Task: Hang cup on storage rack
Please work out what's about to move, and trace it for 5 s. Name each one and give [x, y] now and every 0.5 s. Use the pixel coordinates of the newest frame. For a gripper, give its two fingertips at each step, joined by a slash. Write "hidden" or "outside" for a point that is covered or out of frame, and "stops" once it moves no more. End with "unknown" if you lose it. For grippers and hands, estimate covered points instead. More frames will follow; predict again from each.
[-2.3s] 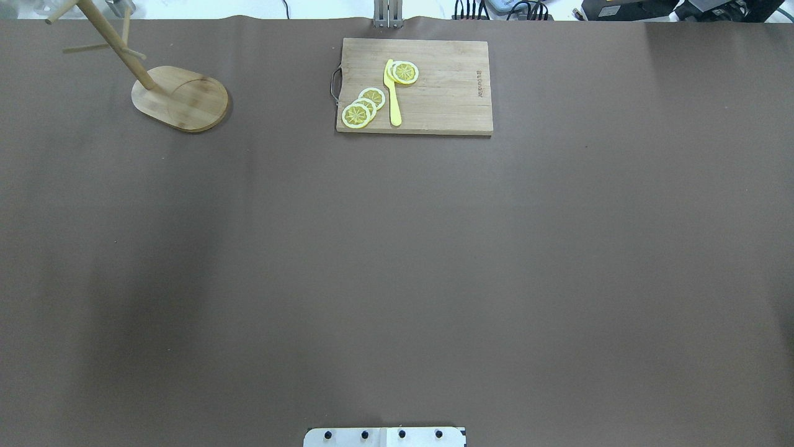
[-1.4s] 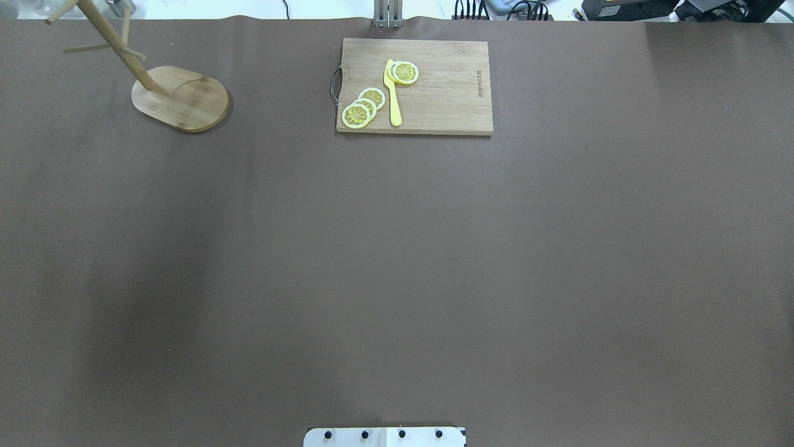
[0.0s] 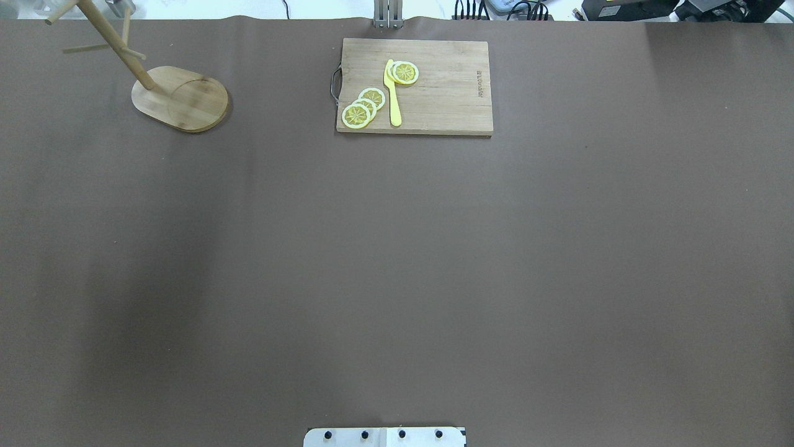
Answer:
blue mug: hidden hidden hidden hidden hidden hidden [640, 112] [535, 149] [430, 186] [398, 200] [390, 207]
robot's right gripper: outside outside outside outside outside outside [643, 105]/[645, 106] [530, 153]/[532, 154] [448, 191]/[450, 192] [399, 213]/[401, 214] [397, 218]/[399, 219]

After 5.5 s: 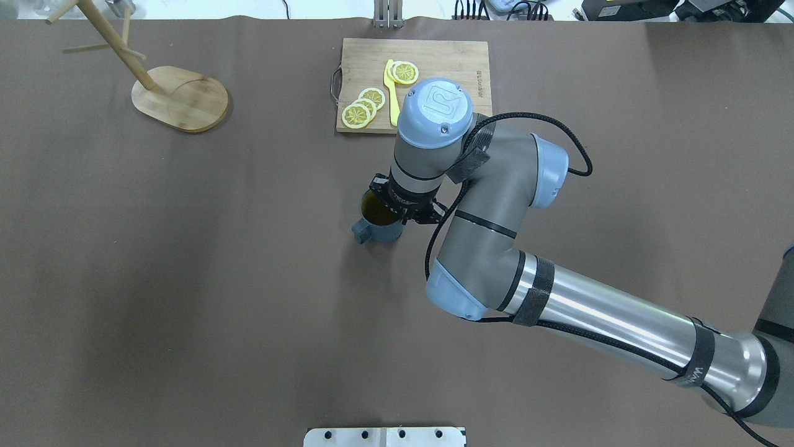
robot's left gripper: outside outside outside [39, 135]/[90, 136] [158, 132]/[206, 142] [241, 166]/[280, 183] [299, 202]/[333, 225] [329, 212]/[361, 238] [341, 223]/[369, 248] [348, 227]/[370, 247] [355, 227]/[369, 239]
robot's right gripper: [402, 217]/[406, 219] [391, 197]/[423, 213] [421, 165]/[463, 188] [466, 146]/[508, 171] [509, 140]/[551, 164] [520, 135]/[563, 160] [522, 134]/[565, 158] [524, 131]/[567, 155] stops

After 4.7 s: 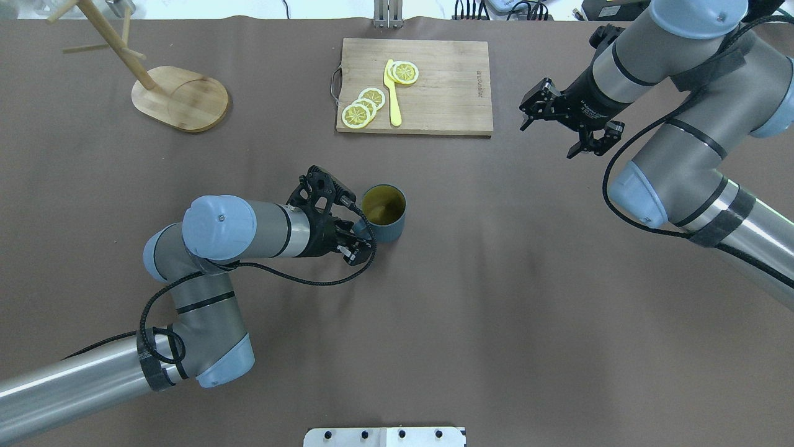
blue mug: [382, 214] [375, 194] [363, 161] [341, 109] [312, 72] [282, 36] hidden hidden hidden hidden hidden
robot's left gripper: [350, 227]/[371, 245] [357, 225]/[364, 231] [346, 187]/[354, 192] [317, 130]/[325, 133] [291, 93]/[299, 90] [280, 64]/[286, 57] [241, 3]/outside outside outside outside outside
robot's right gripper: [525, 128]/[568, 153] [526, 128]/[569, 153] [530, 123]/[573, 149] [581, 117]/[627, 138] [679, 119]/[729, 128] [761, 132]/outside [789, 142]/outside stops

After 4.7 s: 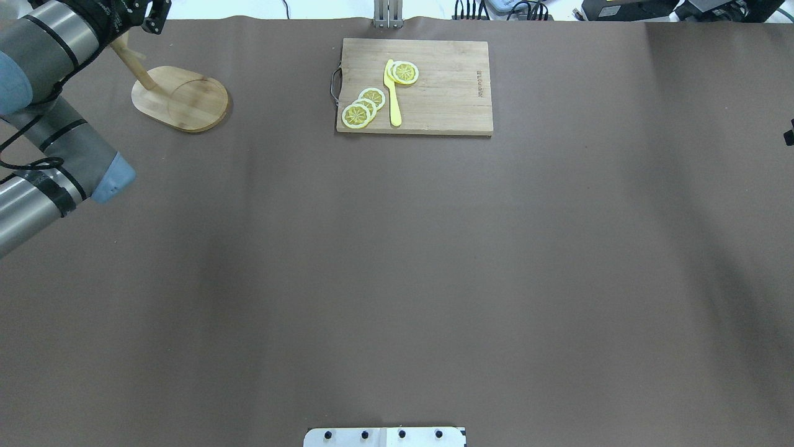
robot's left gripper: outside outside outside outside outside [135, 1]/outside [132, 9]/outside [131, 14]/[122, 2] [138, 37]/outside [118, 43]/outside [55, 32]/outside

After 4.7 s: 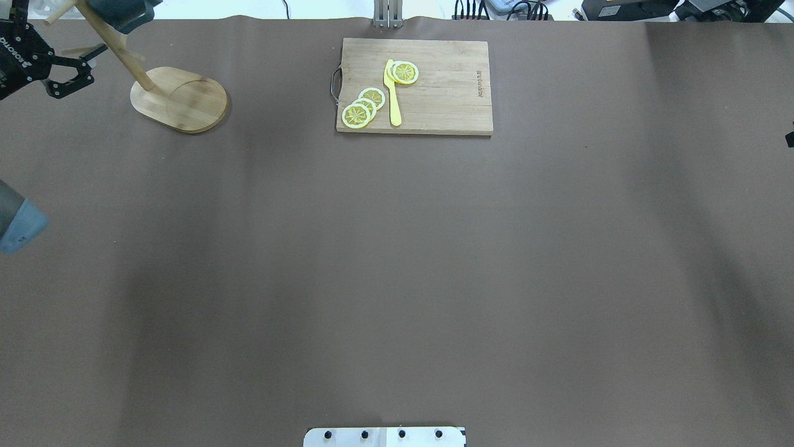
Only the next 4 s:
robot's left gripper: [103, 44]/outside [9, 2]/outside outside outside outside outside outside outside outside
robot's right gripper: [793, 141]/outside outside outside outside outside outside outside outside outside

